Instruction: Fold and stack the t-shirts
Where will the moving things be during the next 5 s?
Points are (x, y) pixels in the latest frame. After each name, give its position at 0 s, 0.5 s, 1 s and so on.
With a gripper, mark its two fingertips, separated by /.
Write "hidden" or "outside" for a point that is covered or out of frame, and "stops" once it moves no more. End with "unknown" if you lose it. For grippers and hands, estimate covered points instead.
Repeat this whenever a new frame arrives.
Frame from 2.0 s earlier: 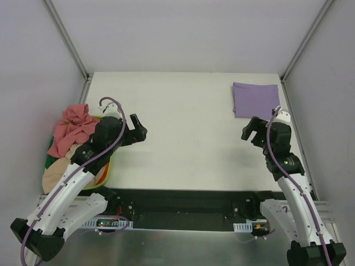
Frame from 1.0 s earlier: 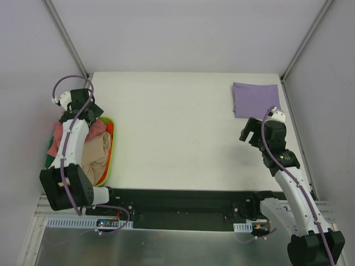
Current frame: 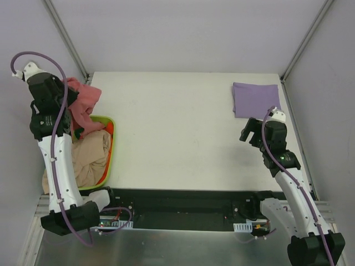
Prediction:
red t-shirt: (79, 105) (169, 100) (212, 145) (212, 149) (212, 149) (212, 149) (212, 149) (210, 142) (208, 122) (207, 127) (206, 130)
robot's left gripper: (71, 88)/(72, 87) (170, 75)/(171, 75) (142, 97)/(162, 94) (151, 139)/(168, 136) (163, 146)/(175, 144) (174, 144)/(175, 144) (174, 144)/(175, 144) (171, 129)/(171, 129) (149, 93)/(150, 93) (135, 85)/(136, 85) (152, 89)/(169, 90)
robot's right gripper: (243, 131)/(262, 136) (245, 130)/(264, 135) (245, 135)/(264, 141) (232, 146)/(249, 151) (223, 146)/(239, 150) (221, 126)/(237, 130) (215, 123)/(228, 125) (222, 117)/(222, 117) (248, 81)/(248, 81) (259, 80)/(259, 80) (233, 95)/(250, 96)

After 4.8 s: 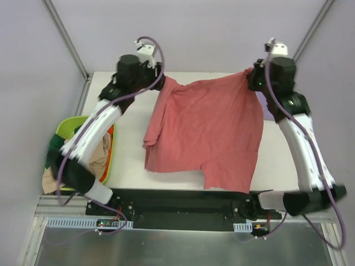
red t-shirt: (209, 129) (203, 131) (200, 132) (201, 132) (202, 132) (203, 132) (202, 132) (202, 130) (202, 130) (205, 131) (207, 132)
robot's left gripper: (154, 75)/(166, 78) (143, 97)/(161, 96) (130, 144)/(148, 138) (128, 148)/(146, 140) (130, 151)/(148, 144) (139, 151)/(150, 147) (148, 140)/(148, 140) (134, 121)/(135, 121) (135, 117)/(136, 117) (137, 110)/(145, 109) (126, 124)/(145, 119)
robot's right gripper: (249, 76)/(249, 76) (236, 102)/(255, 104) (208, 140)/(225, 139) (180, 151)/(195, 151) (201, 143)/(215, 148) (201, 143)/(216, 148) (203, 142)/(217, 148) (204, 142)/(219, 148) (205, 142)/(219, 148) (206, 144)/(220, 149) (213, 137)/(229, 140)

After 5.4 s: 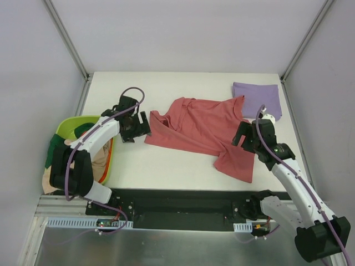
red t-shirt: (207, 132) (207, 132) (207, 132) (207, 133) (206, 133) (203, 134) (202, 135) (202, 135) (202, 134) (203, 127) (210, 111)
robot's left gripper: (135, 140)/(150, 135) (143, 141)/(153, 138) (146, 142)/(153, 140) (149, 141)/(150, 141) (136, 142)/(136, 142) (133, 143)/(133, 143) (134, 143)/(134, 143) (134, 143)/(134, 142) (134, 141)/(134, 141) (134, 131)/(135, 131) (120, 86)/(120, 86)
robot's right gripper: (234, 139)/(252, 145) (241, 144)/(260, 151) (243, 147)/(263, 153) (246, 149)/(266, 156) (242, 153)/(261, 160) (232, 175)/(249, 183) (234, 181)/(244, 186) (236, 180)/(245, 184) (239, 181)/(241, 182) (243, 147)/(243, 147) (289, 87)/(289, 87)

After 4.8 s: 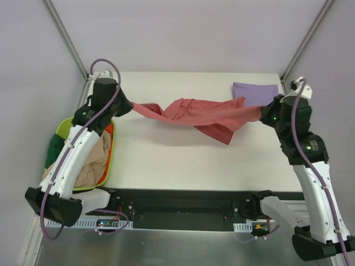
red t-shirt: (206, 115) (216, 105) (221, 128) (191, 146) (190, 146) (191, 146) (189, 150) (188, 153) stops
robot's left gripper: (130, 104)/(131, 104) (98, 73)/(99, 73) (96, 69)/(97, 69) (134, 88)/(134, 88) (141, 99)/(141, 99) (138, 100)/(138, 100) (134, 102)/(135, 102) (132, 110)/(133, 109) (128, 114)/(129, 114) (123, 117)/(141, 112) (138, 115)/(154, 111)
robot's right gripper: (264, 108)/(264, 108) (339, 65)/(339, 65) outside (253, 73)/(253, 73) (237, 89)/(238, 89) (242, 96)/(242, 97) (241, 118)/(242, 119) (242, 136)/(243, 136) (239, 155)/(242, 156) (233, 146)/(251, 152) (224, 131)/(241, 135)

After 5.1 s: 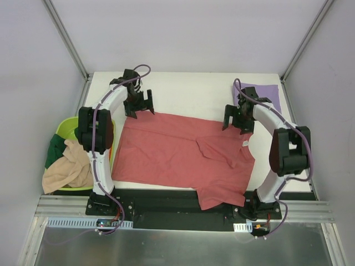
red t-shirt: (186, 156) (190, 151) (192, 147) (192, 146) (193, 145) (194, 142) (196, 139) stops
robot's left gripper: (138, 117)/(154, 113) (138, 122)/(154, 117) (138, 117)/(154, 112) (134, 120)/(151, 115) (130, 159)/(149, 153) (129, 159)/(147, 152) (132, 144)/(149, 138) (128, 156)/(144, 147) (124, 162)/(130, 155) (127, 162)/(130, 158) (128, 160)/(129, 159)
robot's right gripper: (224, 129)/(240, 133) (231, 124)/(246, 128) (231, 117)/(246, 121) (235, 122)/(251, 125) (223, 148)/(241, 149) (224, 148)/(241, 153) (224, 132)/(240, 137) (233, 134)/(251, 140) (235, 140)/(252, 146) (236, 139)/(253, 146) (238, 147)/(256, 154)

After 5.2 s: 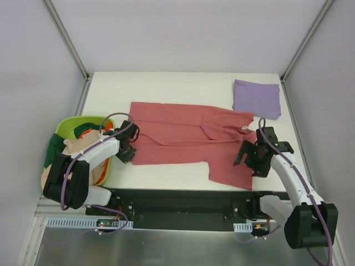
red t-shirt: (196, 139) (196, 139) (196, 139) (196, 141) (195, 142) (194, 142) (193, 136) (191, 130) stops
robot's left gripper: (128, 160)/(129, 159) (129, 159)/(129, 159) (129, 159)/(130, 159) (129, 160)/(130, 160) (127, 159)/(127, 159) (127, 152)/(128, 152) (126, 137)/(126, 136) (127, 130)/(128, 130) (125, 130)/(132, 125) (134, 125)/(151, 116) (140, 136)/(157, 128)
robot's right gripper: (235, 165)/(252, 174) (234, 180)/(245, 187) (238, 182)/(238, 183) (240, 181)/(240, 181) (242, 185)/(242, 185) (243, 171)/(243, 171) (243, 144)/(243, 144) (242, 126)/(242, 126) (238, 117)/(241, 119) (229, 119)/(245, 126) (215, 128)/(229, 135)

